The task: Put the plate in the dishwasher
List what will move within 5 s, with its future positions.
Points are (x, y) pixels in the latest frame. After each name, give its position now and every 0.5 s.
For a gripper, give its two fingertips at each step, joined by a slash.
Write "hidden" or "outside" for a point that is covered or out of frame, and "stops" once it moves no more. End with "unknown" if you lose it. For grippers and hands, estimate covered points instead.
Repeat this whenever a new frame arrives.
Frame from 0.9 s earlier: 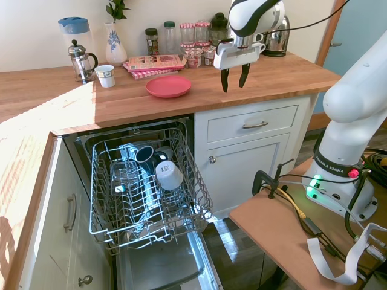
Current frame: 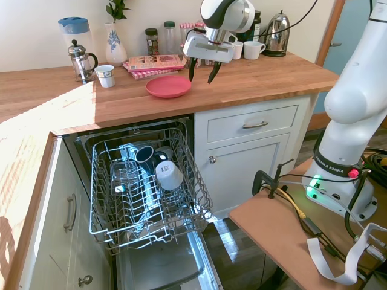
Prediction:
pink plate: (169, 86) (169, 86) (169, 86) (168, 86) (166, 87) (164, 87) (146, 79) (118, 103) (111, 134) (121, 152) (132, 170)
robot gripper: (190, 81)/(209, 83) (182, 77)/(199, 82) (176, 81)/(192, 85) (178, 84)/(190, 86) (180, 84)/(188, 85) (181, 84)/(185, 85) (165, 70)/(167, 69) (134, 83)/(137, 81) (123, 113)/(126, 111) (132, 138)/(133, 136) (138, 161)/(139, 159)

